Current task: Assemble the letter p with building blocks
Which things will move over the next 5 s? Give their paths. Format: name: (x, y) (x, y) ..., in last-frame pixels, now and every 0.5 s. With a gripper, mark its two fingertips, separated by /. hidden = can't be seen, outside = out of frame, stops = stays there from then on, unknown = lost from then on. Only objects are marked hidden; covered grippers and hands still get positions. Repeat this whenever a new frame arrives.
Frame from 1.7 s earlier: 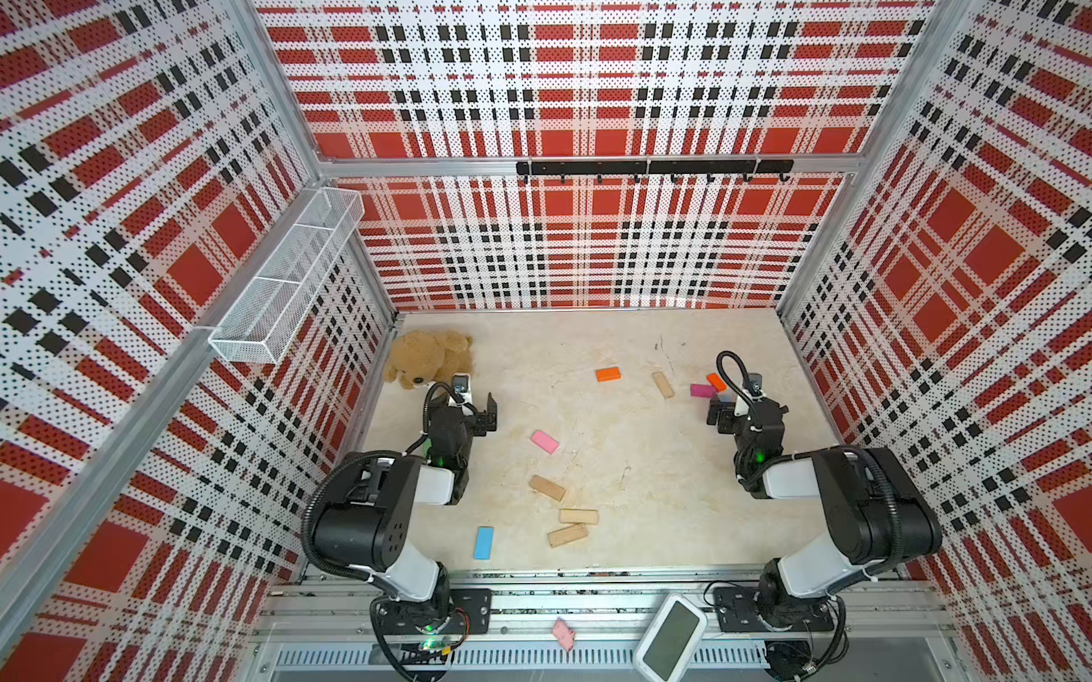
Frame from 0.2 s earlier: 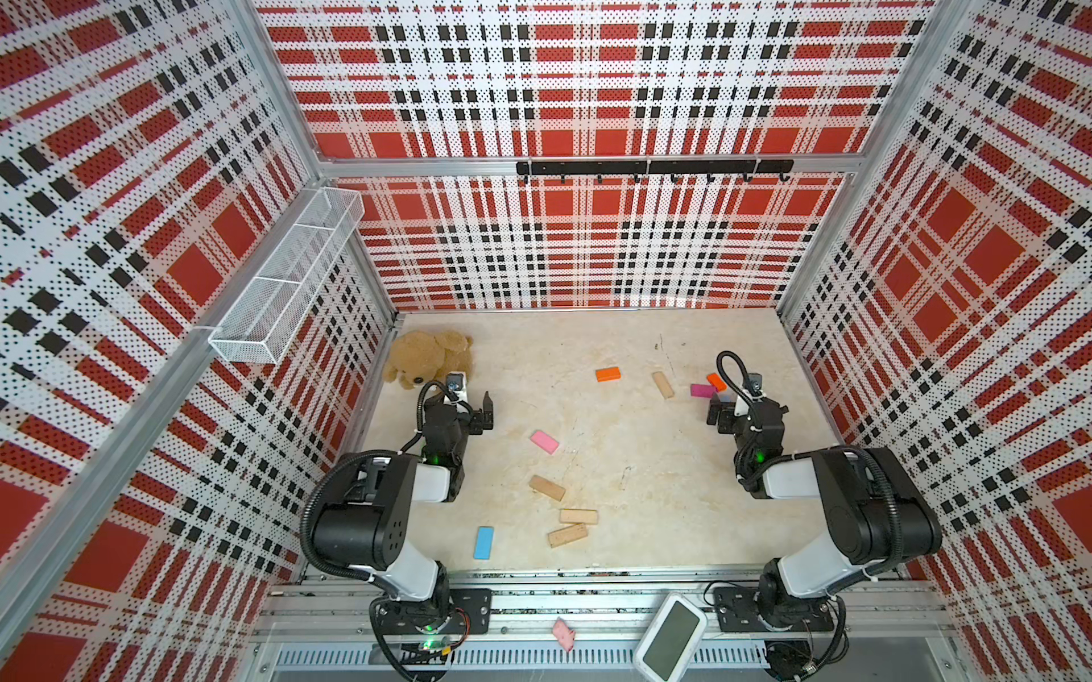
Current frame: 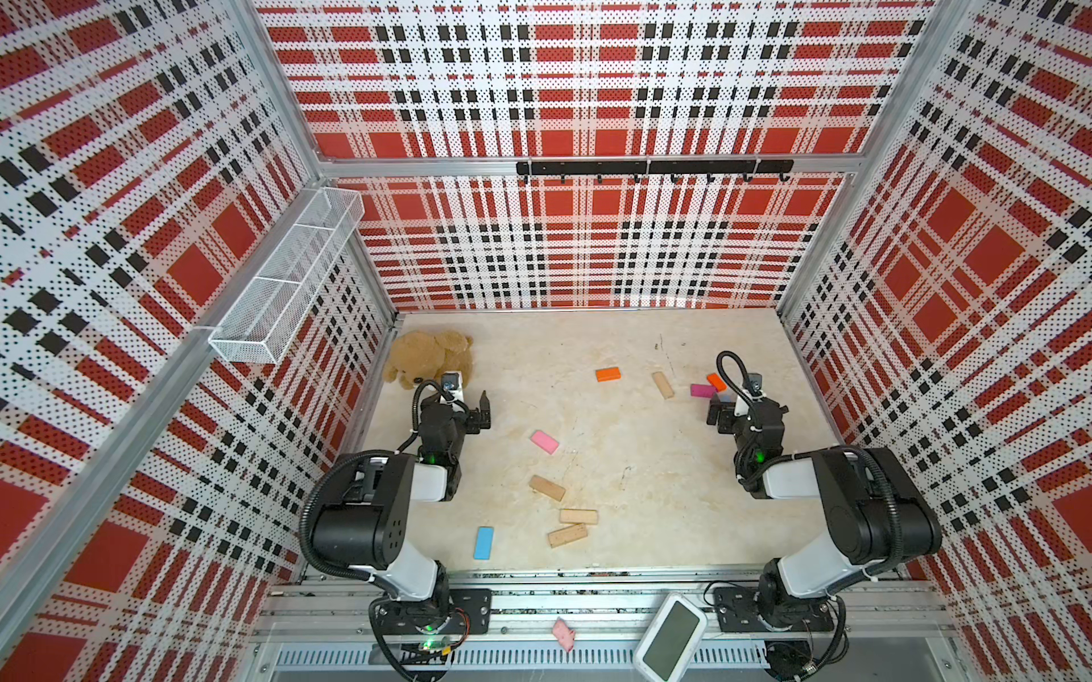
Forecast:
robot's left gripper: (443, 393)/(484, 394) (438, 375)/(484, 374) (446, 375)/(482, 365) (507, 388)/(545, 384) (548, 432)/(592, 439) (590, 398)/(631, 402) (596, 374)/(634, 374) (597, 373)/(631, 372) (594, 371)/(622, 369) (595, 371)/(619, 369) (578, 391)/(603, 391)
robot's right gripper: (714, 394)/(757, 396) (729, 390)/(776, 397) (751, 345)/(784, 369) (691, 353)/(722, 373) (681, 411)/(717, 419) (682, 420)/(717, 427) (681, 422)/(715, 427) (675, 424)/(707, 427) (672, 425)/(703, 427) stops

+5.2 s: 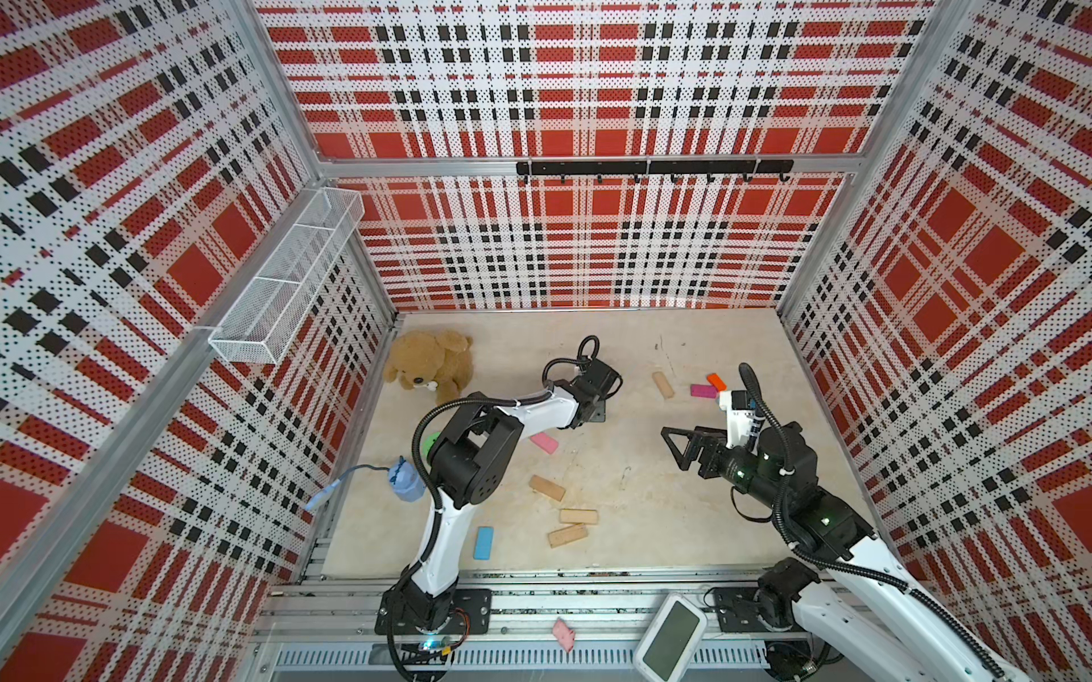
robot's left gripper: (572, 405)/(596, 406) (573, 409)/(597, 407) (572, 409)/(597, 407) (569, 410)/(601, 408) (560, 404)/(603, 404) (518, 450)/(558, 442) (537, 434)/(574, 426) (547, 445)/(585, 439) (530, 443)/(570, 433) (490, 455)/(532, 442) (474, 459)/(516, 442)
robot's right gripper: (662, 431)/(692, 430) (645, 440)/(677, 437) (644, 440)/(678, 436) (644, 439)/(678, 435) (644, 439)/(678, 434) (641, 441)/(675, 435) (640, 442)/(675, 436) (639, 442)/(673, 436) (634, 445)/(669, 438) (597, 462)/(631, 453) (553, 453)/(583, 445)

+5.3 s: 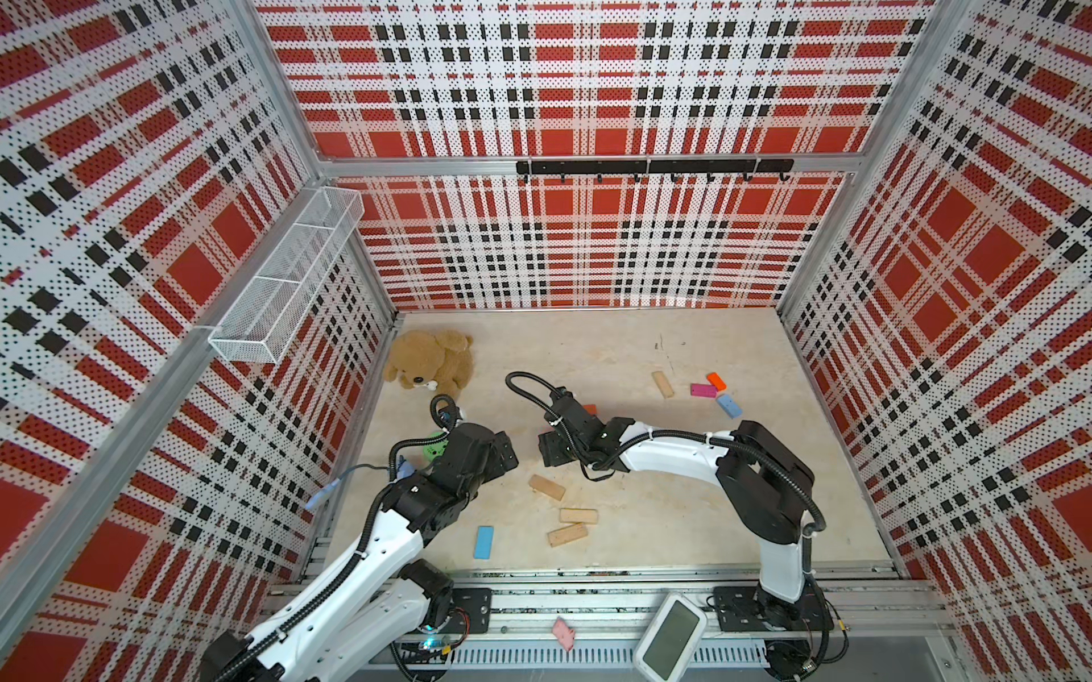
robot's left gripper: (466, 460)/(508, 441) (465, 464)/(507, 444) (466, 464)/(508, 444) (465, 462)/(506, 441) (509, 456)/(550, 450) (533, 459)/(575, 463) stops
robot's right gripper: (540, 447)/(567, 439) (543, 451)/(563, 445) (548, 449)/(560, 445) (560, 444)/(572, 440) (604, 415)/(616, 414) (609, 424)/(620, 423) (603, 422)/(615, 422) (598, 425)/(613, 424) (594, 423)/(619, 422) (605, 400)/(622, 402) (604, 401)/(617, 404)

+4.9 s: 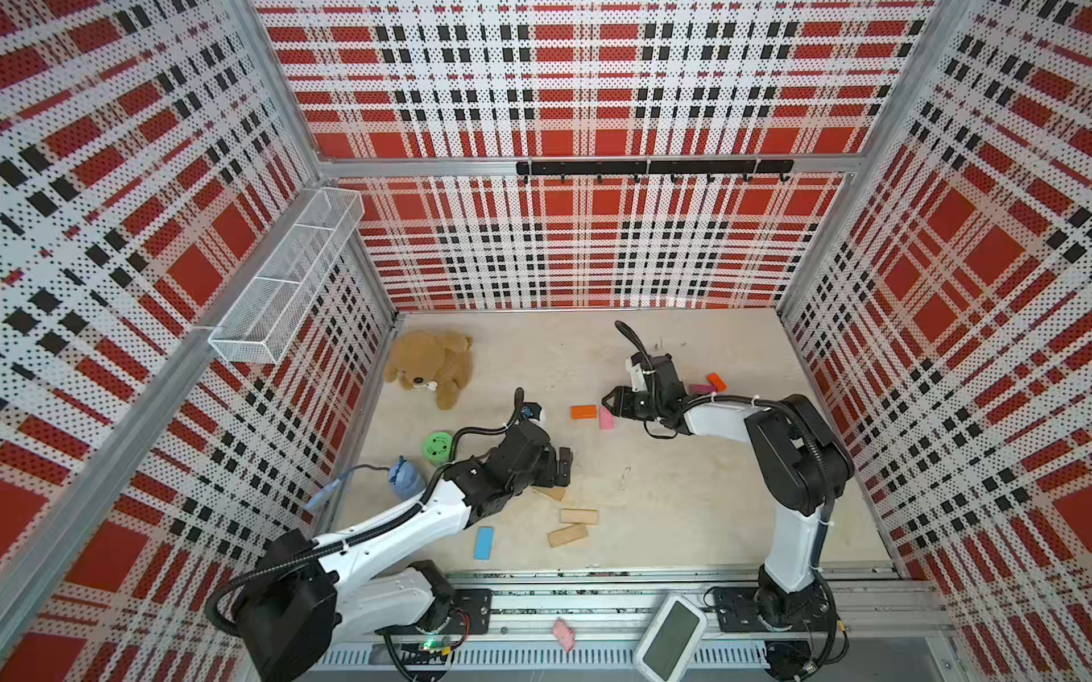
robot's left gripper: (529, 453)/(572, 457) (529, 453)/(572, 457) (529, 453)/(572, 457) (529, 453)/(572, 457) (529, 453)/(571, 457) (529, 453)/(571, 457) (529, 453)/(571, 457) (529, 453)/(571, 457) (524, 460)/(568, 461) (525, 490)/(568, 483) (535, 482)/(576, 472)
robot's right gripper: (603, 400)/(617, 403) (604, 407)/(613, 409) (606, 412)/(613, 414) (605, 413)/(612, 415) (604, 415)/(611, 417) (600, 414)/(609, 417) (592, 404)/(607, 408) (591, 403)/(606, 407) (601, 399)/(624, 403) (616, 412)/(651, 412) (624, 415)/(659, 414)

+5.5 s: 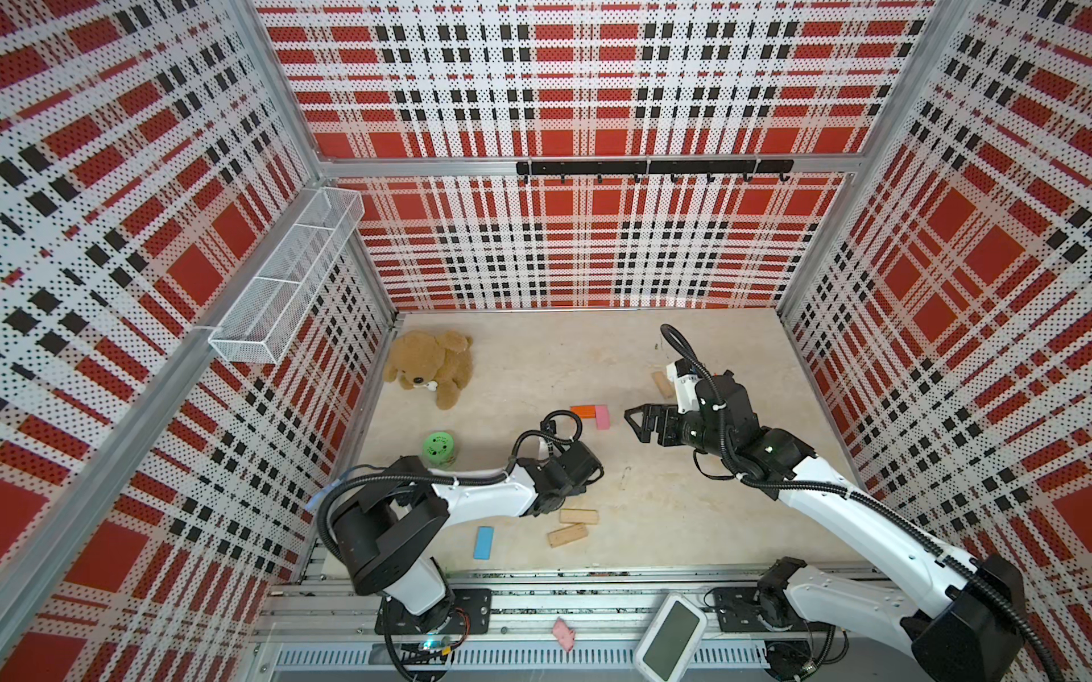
robot's left gripper: (537, 473)/(574, 469) (540, 487)/(567, 486) (544, 485)/(562, 483) (549, 483)/(562, 481) (560, 464)/(572, 463) (572, 453)/(584, 452) (573, 444)/(584, 444) (572, 441)/(584, 440) (572, 441)/(583, 440) (570, 440)/(587, 439) (566, 451)/(585, 450)

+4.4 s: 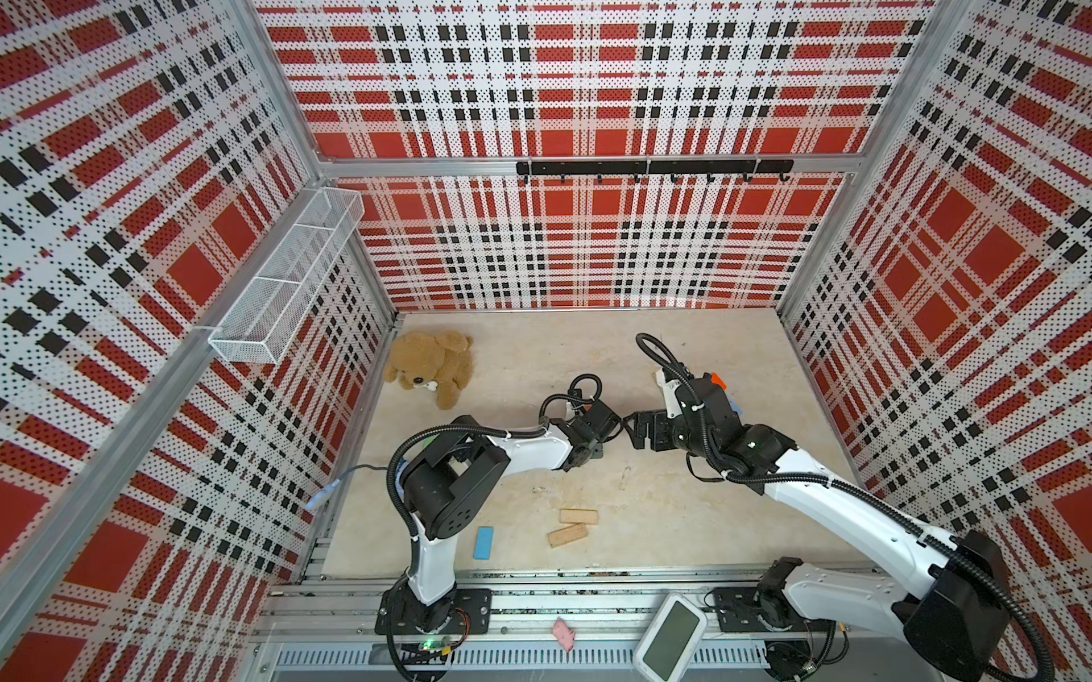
robot's left gripper: (571, 440)/(586, 439) (568, 447)/(586, 446) (543, 470)/(554, 468) (562, 457)/(567, 456) (567, 445)/(571, 444) (567, 443)/(570, 441) stops
robot's right gripper: (623, 422)/(663, 417) (623, 422)/(663, 417) (620, 430)/(632, 428) (599, 445)/(605, 444) (589, 445)/(593, 445) (586, 444)/(589, 444) stops

